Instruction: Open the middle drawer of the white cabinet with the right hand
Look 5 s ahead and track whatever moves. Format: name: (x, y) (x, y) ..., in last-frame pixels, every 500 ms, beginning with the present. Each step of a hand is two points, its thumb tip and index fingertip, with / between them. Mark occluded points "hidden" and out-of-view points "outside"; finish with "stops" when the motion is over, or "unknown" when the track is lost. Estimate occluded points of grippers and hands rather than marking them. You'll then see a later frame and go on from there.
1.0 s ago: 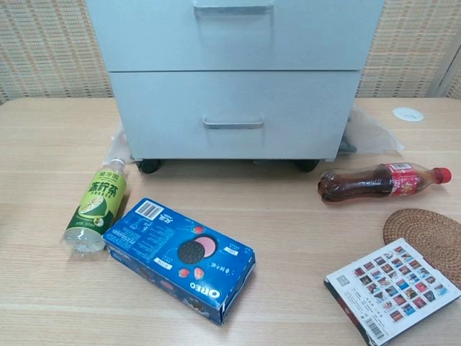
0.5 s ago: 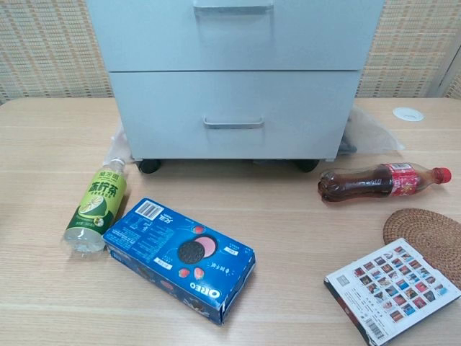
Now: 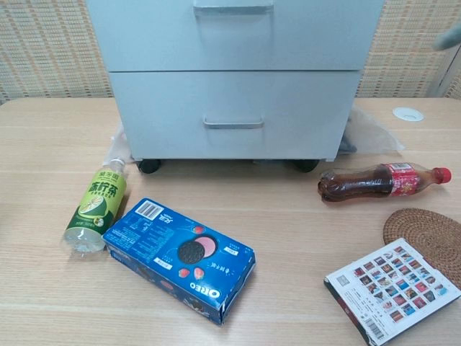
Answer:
white cabinet middle drawer: (235, 32) (235, 32) (235, 32) (235, 32) (235, 33) (235, 36) (235, 40) (235, 43) (235, 46) (235, 50) (234, 53)
black five-fingered robot hand: (434, 45)/(407, 0) (371, 47)/(335, 0) (321, 37)/(278, 0) (291, 27)/(253, 3) (280, 31)/(248, 8) (284, 38)/(251, 12) (290, 44)/(253, 17) (291, 49)/(250, 23) (295, 56)/(252, 27) (298, 59)/(251, 32) (299, 64)/(247, 36)

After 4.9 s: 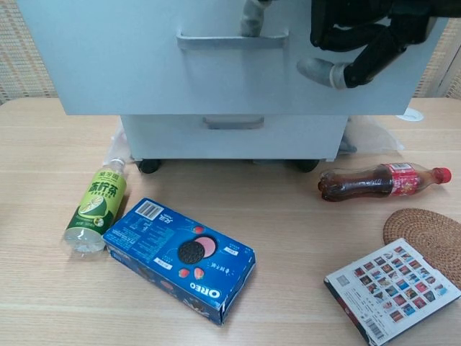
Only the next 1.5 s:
black five-fingered robot hand: (298, 66)/(249, 37) (303, 58)/(236, 32) outside outside

